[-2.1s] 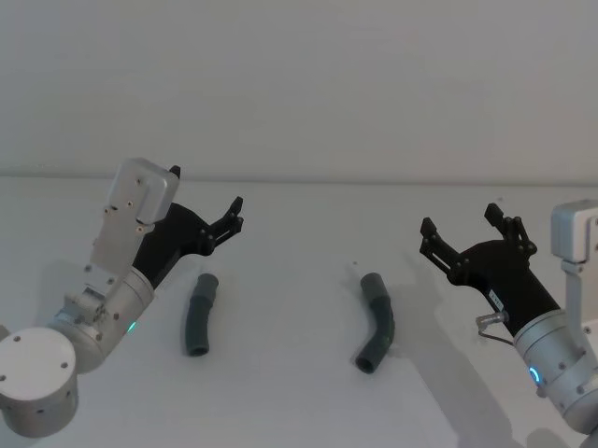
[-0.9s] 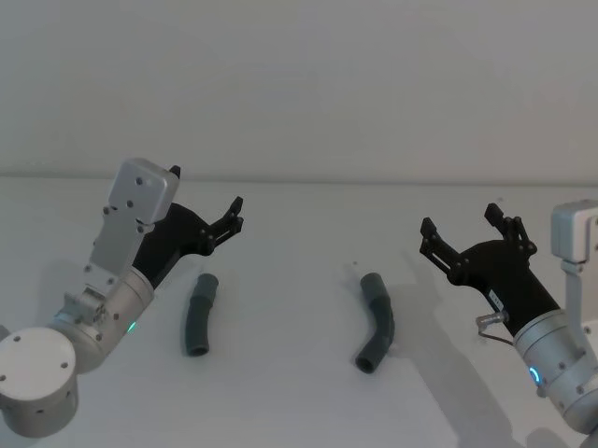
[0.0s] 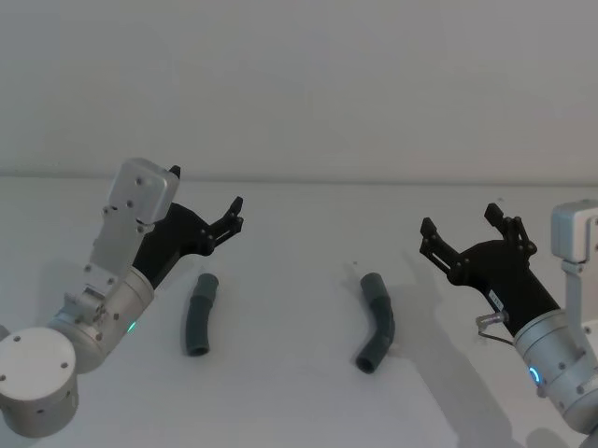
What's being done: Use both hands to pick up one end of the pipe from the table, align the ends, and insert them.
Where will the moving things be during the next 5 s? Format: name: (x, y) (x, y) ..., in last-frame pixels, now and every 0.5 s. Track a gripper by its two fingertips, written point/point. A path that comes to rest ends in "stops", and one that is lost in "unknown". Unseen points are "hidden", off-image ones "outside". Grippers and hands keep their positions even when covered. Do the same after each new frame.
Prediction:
robot's left gripper: (180, 170)/(238, 202) (178, 189)/(236, 220) (172, 238)/(230, 266) (166, 274)/(225, 300) (167, 280)/(226, 304) (165, 288)/(225, 308) (167, 286)/(226, 306) (171, 290)/(229, 308) (175, 286)/(232, 306) (179, 290)/(236, 309) (187, 294)/(227, 307)

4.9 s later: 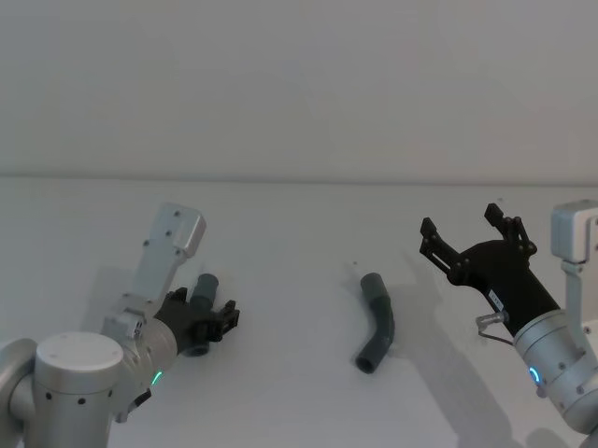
robot's left gripper: (185, 293)/(230, 308) (196, 298)/(217, 304) stops
robot's right gripper: (427, 219)/(490, 204) (427, 219)/(490, 204) (425, 222)/(488, 206) (407, 253)/(468, 235) (377, 289)/(436, 266) (365, 295)/(423, 275) (369, 296)/(428, 282) (362, 306)/(420, 290) (360, 314)/(417, 298) (356, 319)/(413, 303) (363, 318)/(401, 307)

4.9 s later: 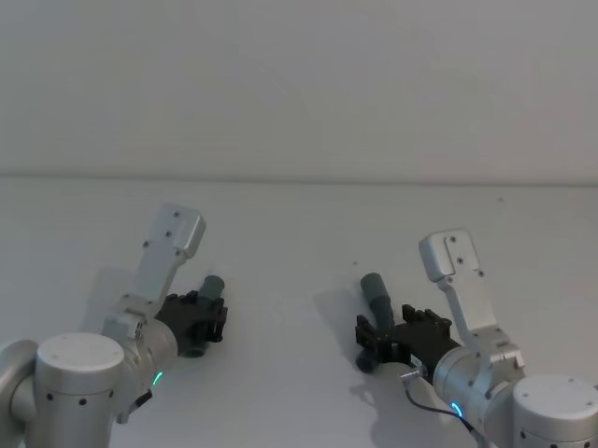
gray pipe with white connector: (203, 312) (203, 312) (203, 312) (203, 312) (203, 312) (203, 312) (203, 312) (203, 308) (203, 281) (213, 270) (221, 275)
gray pipe with open socket: (379, 322) (377, 326) (379, 326) (380, 327) (385, 318) (397, 298) (409, 277) (420, 263) (425, 259) (421, 276) (417, 296)
robot's left gripper: (197, 298)/(217, 304) (197, 298)/(217, 304) (197, 298)/(217, 304) (197, 298)/(217, 304) (197, 298)/(217, 305) (197, 298)/(217, 304) (197, 298)/(217, 304) (198, 294)/(218, 301) (199, 266)/(219, 276) (214, 255)/(233, 267) (223, 264)/(239, 277)
robot's right gripper: (360, 319)/(404, 306) (374, 316)/(389, 311) (379, 315)/(386, 313) (379, 316)/(386, 313) (379, 313)/(386, 311) (389, 283)/(396, 281) (407, 264)/(413, 260) (420, 261)/(425, 256) (425, 258)/(430, 252) (423, 276)/(427, 269) (416, 298)/(421, 291)

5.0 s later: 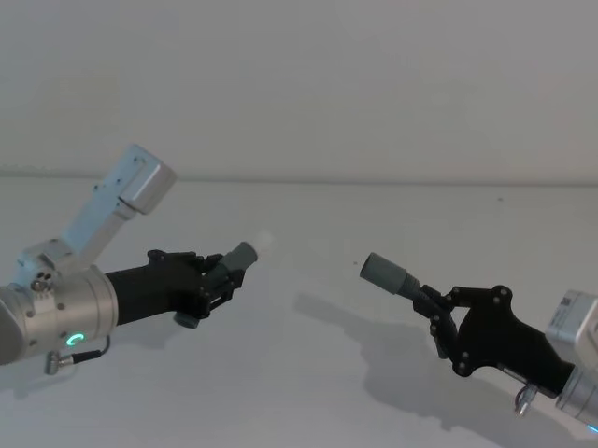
gray pipe with white connector: (221, 275) (222, 284) (230, 290) (240, 302) (249, 315) (252, 319) (253, 321) (254, 326) (251, 334) (245, 349) (245, 350)
gray pipe with open socket: (417, 296) (412, 302) (404, 309) (396, 314) (393, 312) (393, 312) (393, 313) (392, 315) (393, 321) (395, 331) (399, 342)
robot's left gripper: (223, 264)/(239, 277) (226, 274)/(240, 287) (236, 280)/(248, 293) (249, 292)/(258, 304) (259, 308)/(267, 319) (262, 312)/(269, 323) (262, 311)/(269, 322) (263, 312)/(270, 323) (262, 331)/(268, 345) (255, 342)/(258, 358) (254, 342)/(256, 358)
robot's right gripper: (416, 298)/(421, 291) (413, 306)/(418, 298) (405, 314)/(408, 306) (395, 320)/(399, 312) (392, 316)/(395, 308) (391, 318)/(394, 310) (392, 317)/(395, 310) (392, 317)/(395, 310) (389, 326)/(392, 318) (398, 336)/(400, 328) (405, 348)/(406, 340)

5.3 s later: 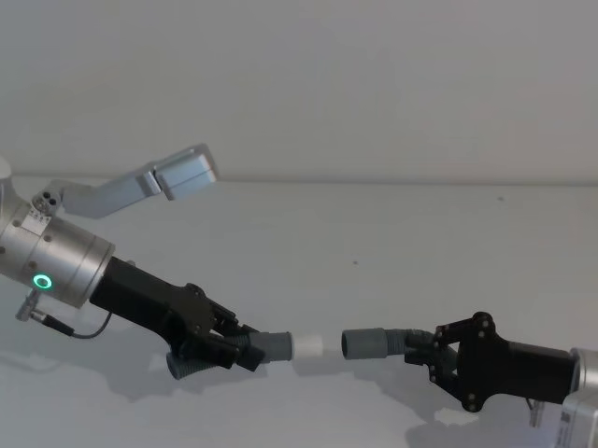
gray pipe with white connector: (245, 351) (246, 354) (247, 353) (249, 351) (249, 350) (249, 351) (249, 351) (253, 359) stops
gray pipe with open socket: (402, 348) (403, 349) (399, 351) (393, 352) (389, 351) (386, 348) (386, 354) (389, 353) (389, 350) (388, 348) (386, 345)
robot's left gripper: (255, 344)/(258, 361) (256, 347)/(258, 364) (258, 347)/(260, 363) (259, 344)/(262, 360) (260, 344)/(262, 360) (258, 345)/(260, 361) (259, 344)/(262, 360) (264, 352)/(266, 369) (265, 357)/(267, 374) (260, 352)/(263, 369) (257, 349)/(261, 365)
robot's right gripper: (405, 352)/(407, 344) (407, 353)/(408, 345) (404, 357)/(405, 348) (397, 360)/(398, 351) (392, 354)/(393, 346) (390, 351)/(392, 343) (389, 361)/(390, 352) (390, 358)/(391, 350) (391, 354)/(392, 346) (390, 352)/(392, 343) (390, 348)/(391, 339)

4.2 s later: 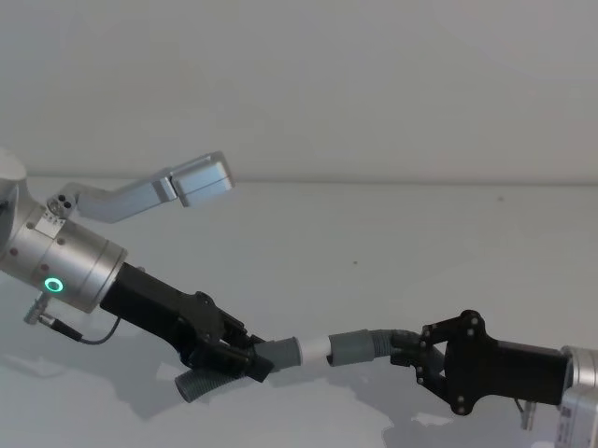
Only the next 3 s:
gray pipe with open socket: (389, 349) (387, 347) (385, 344) (383, 343) (381, 343) stops
robot's right gripper: (391, 354)/(392, 345) (390, 350)/(392, 342) (389, 347)/(390, 338) (385, 347)/(386, 339) (381, 349)/(383, 340) stops

